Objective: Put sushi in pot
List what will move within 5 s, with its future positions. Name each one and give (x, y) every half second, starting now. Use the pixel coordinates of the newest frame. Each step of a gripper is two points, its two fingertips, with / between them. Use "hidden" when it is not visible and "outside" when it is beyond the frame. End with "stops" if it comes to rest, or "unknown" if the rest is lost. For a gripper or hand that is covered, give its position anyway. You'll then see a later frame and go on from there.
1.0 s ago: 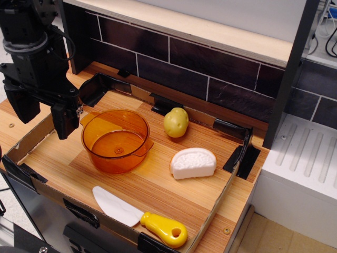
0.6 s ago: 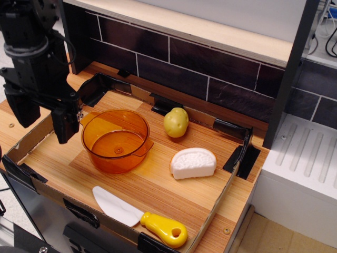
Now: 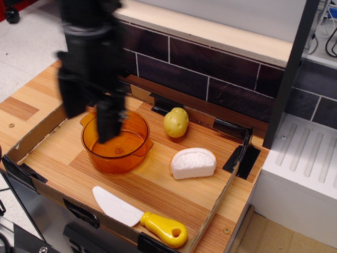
white and orange toy sushi: (193, 163) (193, 163) (193, 163) (194, 164) (196, 167) (171, 144) (129, 108) (114, 116) (121, 135) (119, 142) (120, 144)
black robot gripper: (75, 114)/(108, 139) (145, 132)/(173, 160) (180, 140)/(206, 172) (183, 149)/(207, 179) (183, 161)/(200, 184) (156, 139)/(173, 161) (113, 103)/(131, 124) (98, 110)/(116, 131) (107, 130)/(123, 151) (99, 128)/(119, 152) (91, 105)/(116, 128)

